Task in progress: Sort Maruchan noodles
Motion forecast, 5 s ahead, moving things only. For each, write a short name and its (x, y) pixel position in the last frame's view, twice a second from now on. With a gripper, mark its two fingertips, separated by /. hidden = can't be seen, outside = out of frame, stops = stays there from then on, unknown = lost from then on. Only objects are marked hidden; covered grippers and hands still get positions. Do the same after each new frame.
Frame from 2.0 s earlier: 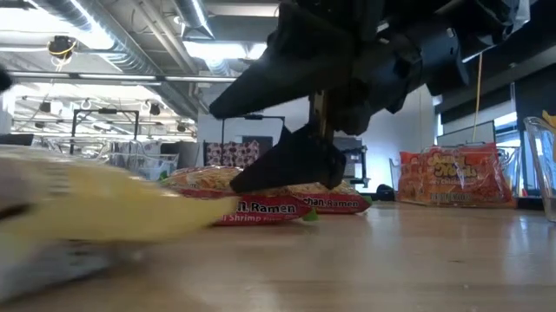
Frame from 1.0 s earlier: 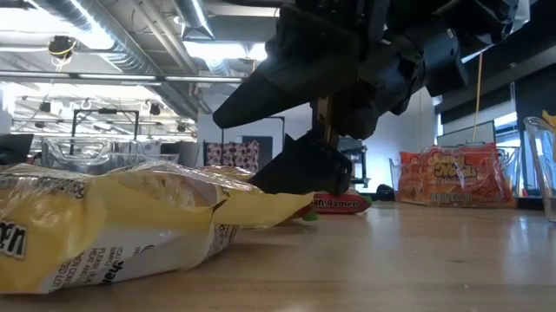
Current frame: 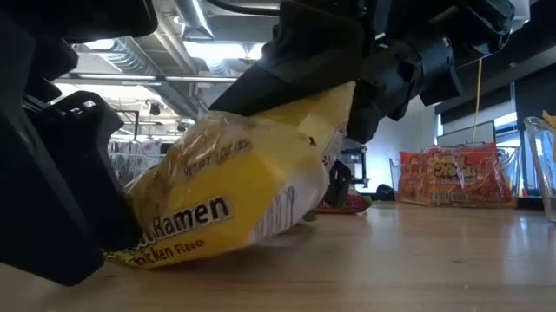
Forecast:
yellow chicken ramen packet: (235, 182) (243, 178) (251, 173) (257, 170) hidden hidden hidden hidden hidden hidden hidden
robot's left gripper: (124, 262)/(83, 293) (158, 236)/(133, 262) (152, 234)/(120, 261) (100, 124)/(7, 86) (148, 92)/(93, 47) (190, 98)/(165, 62) (212, 104)/(199, 73) (229, 112)/(226, 89) (233, 113)/(230, 92) (221, 100)/(235, 87) (209, 160)/(222, 164)
robot's right gripper: (213, 115)/(233, 199) (205, 109)/(227, 191) (216, 141)/(222, 167) (247, 121)/(246, 144) outside outside outside outside outside outside (401, 78)/(390, 85)

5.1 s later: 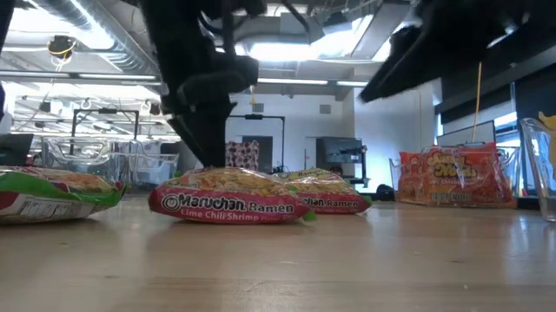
pink and green shrimp ramen packet: (230, 196) (230, 196) (230, 196) (230, 196) (230, 196) (230, 196) (231, 194) (238, 185) (242, 166) (226, 140) (193, 118)
robot's left gripper: (210, 166)/(220, 170) (229, 161)/(234, 156) (259, 146)/(268, 136) (254, 150)/(261, 140) (234, 173)/(242, 158) (223, 197)/(234, 176) (230, 208)/(235, 186) (240, 196)/(241, 185) (248, 151)/(248, 148) (238, 121)/(238, 121) (192, 90)/(192, 90)
robot's right gripper: (381, 94)/(368, 98) (303, 172)/(298, 161) (305, 177)/(300, 169) (302, 177)/(297, 167) (303, 178)/(298, 169) (301, 177)/(296, 169) (300, 179)/(295, 169) (315, 157)/(310, 147) (349, 128)/(338, 120) (353, 125)/(339, 121) (329, 127)/(323, 120)

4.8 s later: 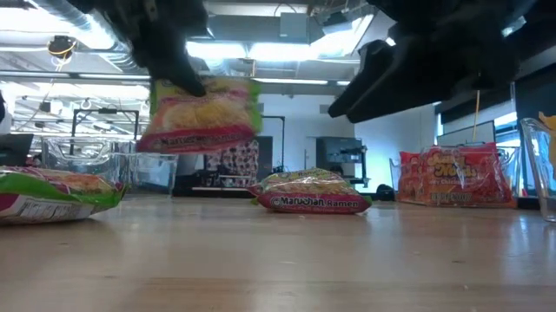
pink and green shrimp ramen packet: (202, 115) (181, 122) (160, 129) (147, 138) (146, 151) (146, 163) (145, 171) stops
robot's left gripper: (207, 97)/(207, 97) (189, 70)/(189, 70) (163, 98)/(163, 98) (153, 130)/(153, 130) (147, 152)/(147, 152) (146, 153)/(147, 156) (167, 131)/(170, 134) (192, 114)/(193, 109) (102, 124)/(106, 113) outside (47, 130)/(41, 98)
robot's right gripper: (347, 120)/(333, 116) (322, 138)/(316, 133) (312, 138)/(310, 134) (309, 135)/(307, 130) (308, 134)/(306, 129) (308, 133)/(305, 129) (308, 132)/(305, 129) (308, 131)/(304, 128) (317, 131)/(312, 138) (328, 135)/(325, 146) (324, 135)/(323, 143)

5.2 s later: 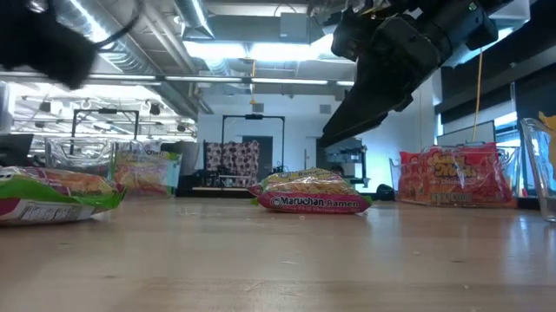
pink and green shrimp ramen packet: (312, 192) (312, 192) (312, 192) (312, 192) (312, 192) (312, 192) (312, 192) (312, 192) (309, 192) (299, 192) (290, 195)
pink and green shrimp ramen packet: (42, 195) (48, 195) (55, 195) (79, 198) (87, 199) (87, 199) (100, 199) (151, 200) (180, 200) stops
robot's left gripper: outside outside outside (6, 231)/outside (95, 126)/(77, 103) (29, 166)/(14, 164) (43, 194)/(24, 189) (90, 218)/(70, 214) (118, 233)/(101, 233) stops
robot's right gripper: (324, 135)/(323, 143) (322, 132)/(320, 140) (322, 133)/(320, 140) (322, 132)/(320, 140) (321, 132)/(319, 139) (298, 134)/(295, 148) (272, 107)/(271, 130) (270, 111)/(273, 134) (229, 158)/(246, 181) (213, 180)/(233, 199) (211, 170)/(227, 198)

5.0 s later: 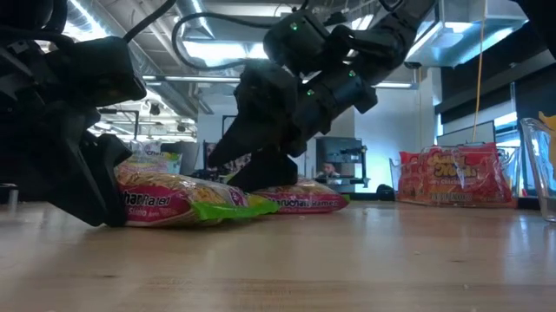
pink and green shrimp ramen packet: (289, 195) (281, 196) (281, 196) (279, 196) (277, 197) (274, 197) (270, 194) stops
pink and green shrimp ramen packet: (181, 200) (181, 200) (181, 200) (179, 194) (177, 192) (177, 192) (179, 185) (190, 178) (212, 172) (245, 167) (247, 164)
robot's left gripper: (119, 232)/(102, 233) (121, 230)/(105, 230) (102, 138)/(83, 116) (115, 217)/(102, 216) (106, 223)/(90, 224) (112, 221)/(98, 222) (120, 217)/(108, 217) (131, 211)/(117, 212) (130, 180)/(114, 169) (170, 72)/(155, 43) (234, 76)/(226, 56)
robot's right gripper: (209, 167)/(225, 196) (199, 145)/(211, 181) (208, 159)/(225, 188) (206, 158)/(222, 188) (202, 155)/(219, 184) (192, 156)/(211, 192) (183, 163)/(193, 181) (185, 162)/(191, 173) (213, 145)/(216, 153) (258, 154)/(254, 156) (256, 154)/(253, 155)

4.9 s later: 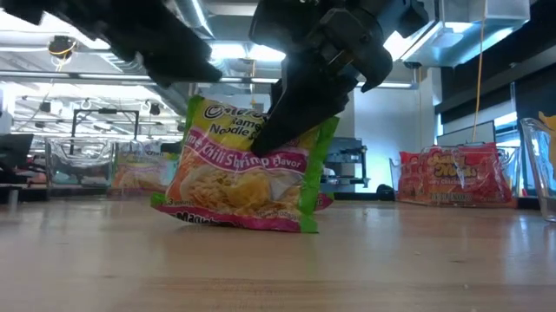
pink and green shrimp ramen packet: (247, 165) (247, 163) (246, 163) (244, 161) (240, 154) (235, 147) (235, 147) (221, 149) (178, 110) (145, 98) (139, 130)
robot's left gripper: (220, 73)/(211, 52) (260, 132)/(255, 122) (245, 135)/(237, 122) (241, 143)/(231, 125) (241, 145)/(232, 131) (215, 149)/(204, 138) (218, 146)/(212, 139) (203, 147)/(198, 143) (164, 103)/(161, 100) (135, 83)/(136, 83) (132, 115)/(133, 116)
robot's right gripper: (256, 154)/(253, 155) (256, 154)/(253, 155) (255, 154)/(252, 155) (255, 154)/(252, 155) (251, 154)/(250, 153) (234, 125)/(234, 126) (232, 123)/(233, 124) (262, 86)/(256, 94) (317, 84)/(295, 92) (370, 81)/(344, 96) (371, 83)/(343, 96)

